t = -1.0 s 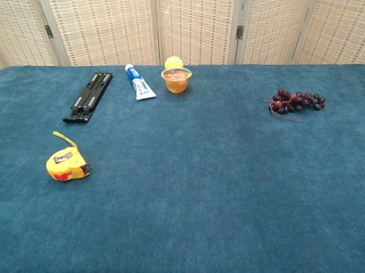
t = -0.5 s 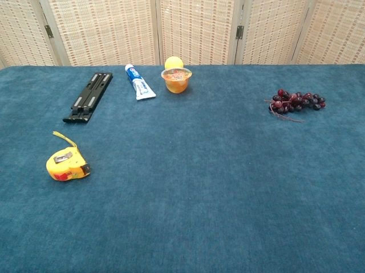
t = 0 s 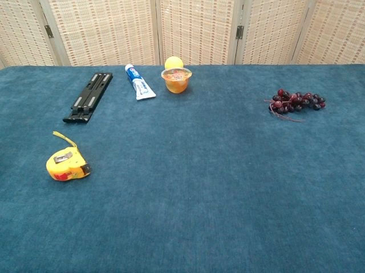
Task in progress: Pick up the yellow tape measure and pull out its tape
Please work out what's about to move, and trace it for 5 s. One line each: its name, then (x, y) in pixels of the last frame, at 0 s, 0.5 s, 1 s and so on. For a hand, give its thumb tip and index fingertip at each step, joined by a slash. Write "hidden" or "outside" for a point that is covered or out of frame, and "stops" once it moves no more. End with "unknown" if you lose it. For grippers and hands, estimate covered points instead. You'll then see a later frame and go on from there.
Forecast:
yellow tape measure: (68, 164) (68, 164) (68, 164) (66, 164) (62, 166) (60, 167) (61, 167) (64, 155) (74, 114) (93, 67) (112, 59)
left robot hand: outside (11, 133)/(49, 93) (37, 155)/(78, 125) (41, 172)/(82, 144) (37, 176)/(76, 149) (39, 178)/(77, 148) (43, 179)/(76, 152) (48, 168)/(75, 142) (59, 129)/(83, 99) (77, 85)/(99, 49) (96, 76)/(118, 40)
right robot hand: outside outside outside outside outside outside outside outside outside (298, 67)/(282, 36) (220, 52)/(212, 31)

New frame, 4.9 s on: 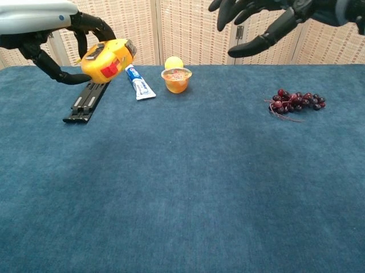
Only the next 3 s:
yellow tape measure: (107, 60) (130, 52) (142, 54) (141, 60) (139, 62) (133, 65) (127, 67)
left robot hand: (91, 77)/(114, 42) (114, 71)/(136, 33) (127, 73)/(149, 34) (127, 77)/(148, 41) (124, 80)/(145, 44) (118, 83)/(138, 48) (110, 85)/(129, 51)
right robot hand: (229, 53)/(220, 30) (186, 50)/(183, 33) (164, 54)/(163, 33) (163, 59)/(165, 43) (166, 55)/(170, 46) (171, 50)/(176, 44) (177, 48)/(181, 42)

